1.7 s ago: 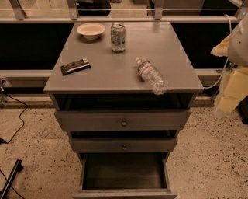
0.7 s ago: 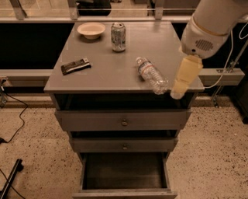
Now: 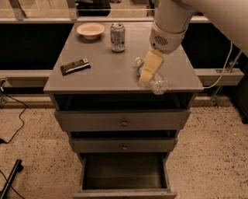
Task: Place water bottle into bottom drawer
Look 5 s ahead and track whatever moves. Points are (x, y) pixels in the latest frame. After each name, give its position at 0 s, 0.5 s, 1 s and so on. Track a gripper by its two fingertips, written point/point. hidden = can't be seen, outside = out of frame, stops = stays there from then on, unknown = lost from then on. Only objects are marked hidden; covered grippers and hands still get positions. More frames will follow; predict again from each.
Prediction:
clear plastic water bottle: (152, 76) (152, 76) (152, 76) (152, 76) (152, 76) (152, 76) (152, 76) (151, 76) (150, 76) (154, 76) (160, 82)
robot gripper with yellow fingers: (142, 86)/(159, 47) (141, 85)/(159, 47) (138, 83)/(162, 50) (134, 80)/(165, 54) (131, 79)/(165, 57) (130, 80)/(165, 60) (135, 81)/(161, 66) (139, 81)/(156, 70) (139, 81)/(153, 70) (144, 82)/(153, 70) (153, 90)/(160, 77)

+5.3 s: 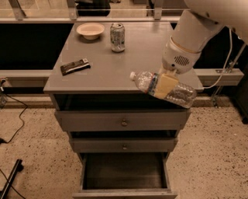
clear plastic water bottle: (164, 89) (162, 91) (167, 97) (167, 118) (167, 123) (161, 145) (160, 145) (160, 144) (159, 142) (159, 142) (159, 149)
robot gripper with yellow fingers: (158, 98)/(164, 83) (157, 101)/(163, 86) (163, 108)/(167, 92) (164, 129)/(166, 111) (162, 133)/(165, 114) (155, 153)/(160, 135) (153, 152)/(158, 134) (153, 151)/(158, 134) (154, 148)/(159, 131) (154, 149)/(159, 132) (154, 156)/(159, 138)

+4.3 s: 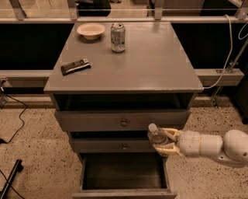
clear plastic water bottle: (159, 140) (159, 147) (159, 153) (158, 160) (156, 168) (156, 172) (155, 171) (150, 169) (148, 169) (145, 170) (142, 171)
robot gripper with yellow fingers: (154, 147)/(159, 129) (154, 153)/(159, 136) (154, 160)/(159, 143) (154, 168)/(158, 150) (153, 175)/(157, 158) (153, 179)/(157, 163) (152, 178)/(157, 162) (148, 176)/(152, 161) (145, 175)/(149, 161) (142, 175)/(147, 162) (139, 176)/(143, 164)

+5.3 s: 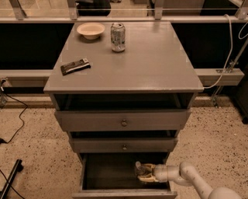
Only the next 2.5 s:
clear plastic water bottle: (141, 173) (141, 174) (140, 174) (140, 175) (135, 174) (131, 173)
robot gripper with yellow fingers: (138, 178)/(142, 165) (138, 179)/(142, 166) (137, 179)/(141, 166) (137, 180)/(141, 167) (138, 187)/(140, 163) (140, 193)/(139, 159)

